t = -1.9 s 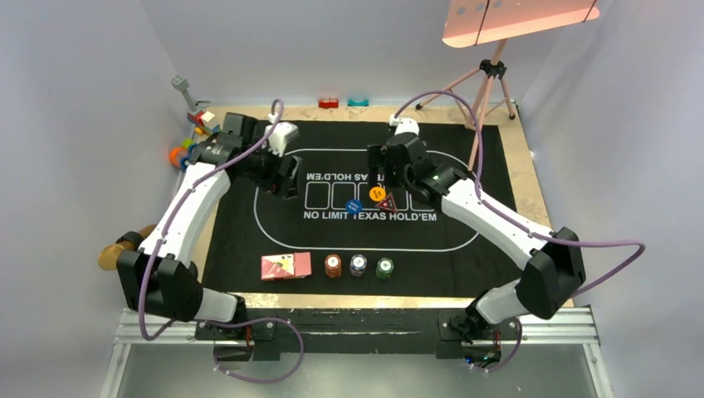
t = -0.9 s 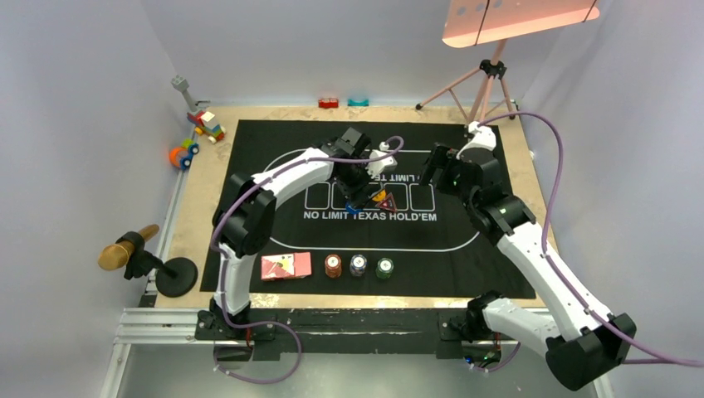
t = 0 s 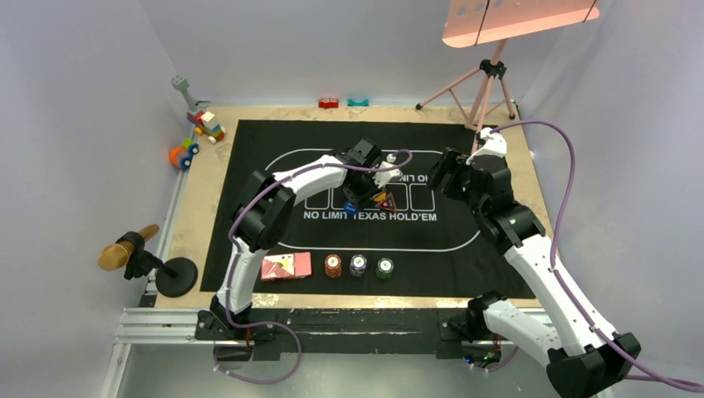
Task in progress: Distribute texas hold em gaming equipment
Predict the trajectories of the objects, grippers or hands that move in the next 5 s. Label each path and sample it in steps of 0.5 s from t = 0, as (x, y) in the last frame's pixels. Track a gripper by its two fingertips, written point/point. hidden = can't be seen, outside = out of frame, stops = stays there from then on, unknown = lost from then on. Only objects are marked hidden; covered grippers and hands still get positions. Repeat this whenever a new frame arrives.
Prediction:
blue round blind button: (351, 208) (340, 211) (319, 215) (299, 214) (299, 214) (299, 214) (299, 214) (296, 214) hidden (283, 202) (283, 202)
left gripper: (351, 202)/(357, 207) (341, 204)/(349, 209) (323, 210)/(330, 216) (303, 208)/(311, 213) (300, 201)/(308, 206) (300, 203)/(308, 208) (300, 211)/(309, 219) (290, 207)/(297, 214) (275, 202)/(283, 209) (270, 190)/(282, 196) (268, 181)/(282, 187)
right gripper: (431, 188)/(448, 196) (431, 189)/(447, 196) (429, 189)/(446, 197) (429, 189)/(445, 197) (427, 189)/(444, 197) (427, 189)/(444, 197) (428, 189)/(444, 197) (426, 188)/(443, 196) (410, 190)/(427, 196) (380, 188)/(397, 192) (368, 188)/(386, 190)

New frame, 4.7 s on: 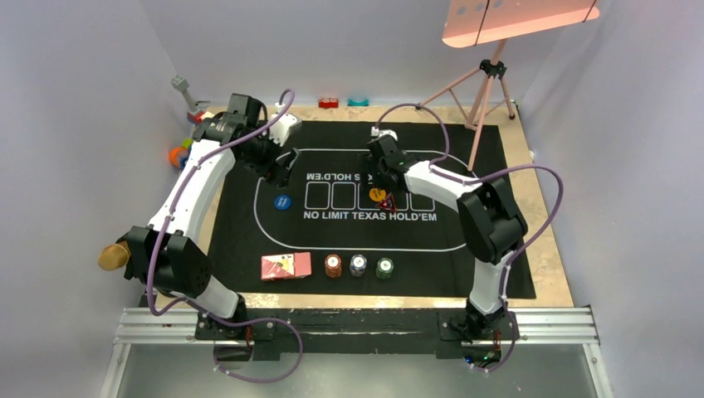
orange round blind button: (377, 194) (377, 194) hidden hidden hidden hidden hidden hidden (356, 156) hidden (356, 156)
left gripper: (267, 180)/(282, 187) (268, 181)/(283, 188) (265, 182)/(281, 189) (262, 182)/(278, 187) (261, 181)/(276, 186) (259, 180)/(275, 186) (256, 179)/(272, 185) (253, 181)/(269, 186) stops
right gripper: (370, 184)/(387, 187) (366, 191)/(385, 193) (366, 197)/(384, 197) (366, 199)/(383, 197) (368, 198)/(383, 196) (366, 192)/(381, 190) (357, 177)/(373, 174) (351, 167)/(366, 165) (365, 194)/(377, 195) (365, 201)/(374, 202) (367, 206)/(376, 206)

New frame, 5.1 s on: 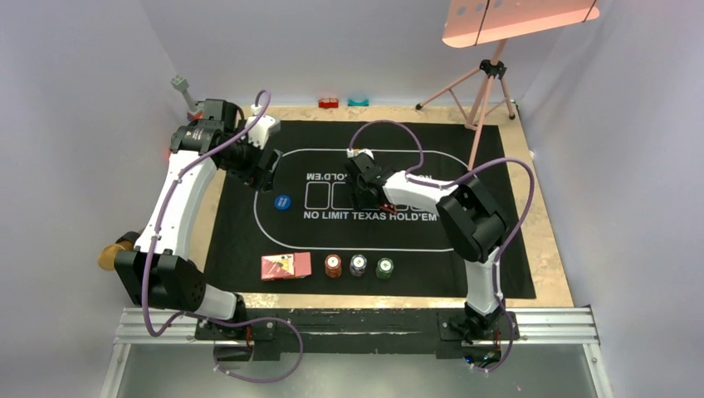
red and black triangular marker: (388, 204) (409, 209) (424, 208) (427, 207) (427, 207) (427, 207) hidden hidden (427, 207) stops
left gripper: (250, 186)/(266, 191) (249, 188)/(264, 195) (249, 190)/(264, 197) (254, 224)/(270, 230) (264, 251)/(273, 263) (271, 252)/(275, 270) (266, 238)/(276, 250) (262, 223)/(276, 231) (261, 212)/(277, 219) (258, 209)/(274, 215) (256, 208)/(272, 214)
right gripper: (368, 207)/(377, 207) (396, 210)/(403, 211) (408, 210)/(416, 210) (398, 205)/(412, 206) (392, 198)/(409, 201) (385, 202)/(402, 205) (363, 225)/(379, 224) (341, 249)/(356, 243) (326, 271)/(344, 262) stops

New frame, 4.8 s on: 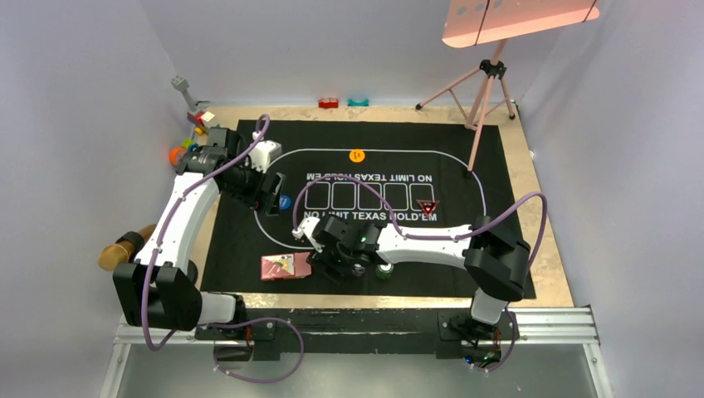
left gripper: (256, 208)/(273, 214) (252, 205)/(269, 211) (246, 199)/(264, 204) (240, 193)/(259, 198) (238, 187)/(257, 190) (238, 188)/(258, 191) (239, 189)/(259, 193) (239, 191)/(259, 194) stops
right gripper: (328, 272)/(342, 263) (322, 260)/(335, 252) (311, 240)/(325, 232) (301, 223)/(314, 216) (292, 219)/(305, 212) (290, 220)/(304, 212) (289, 217)/(305, 211) (291, 213)/(310, 215) (318, 266)/(336, 257) (325, 271)/(342, 261) (327, 272)/(341, 263)

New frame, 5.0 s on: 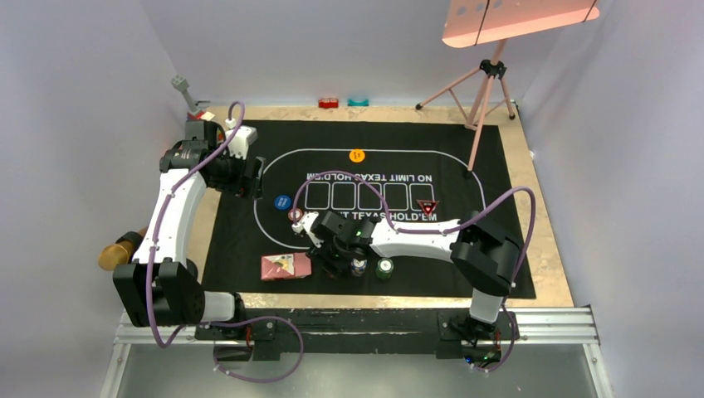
right gripper: (327, 272)/(341, 263) (327, 270)/(341, 263) (323, 245)/(338, 237) (348, 178)/(362, 173) (345, 173)/(361, 169) (345, 174)/(361, 170) (336, 199)/(353, 195) (324, 233)/(342, 227) (316, 264)/(334, 256) (326, 275)/(342, 264) (328, 275)/(342, 265)

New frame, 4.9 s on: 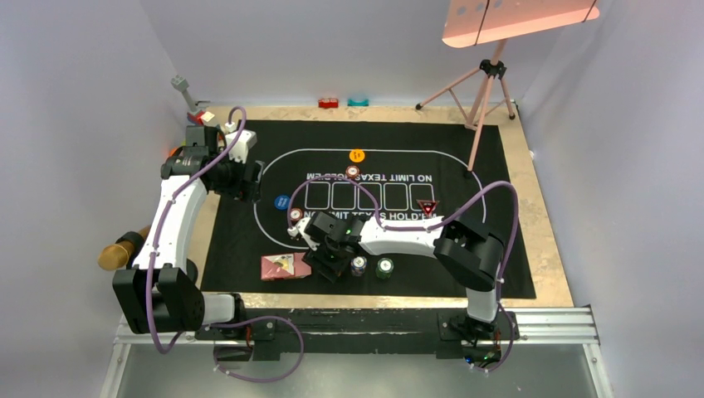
right gripper: (328, 275)/(342, 265) (328, 274)/(342, 265) (341, 235)/(356, 229) (381, 219)/(397, 216) (409, 221)/(426, 220) (404, 214)/(423, 215) (399, 207)/(419, 210) (356, 248)/(375, 242) (346, 267)/(365, 257) (351, 271)/(367, 262) (352, 271)/(367, 262)

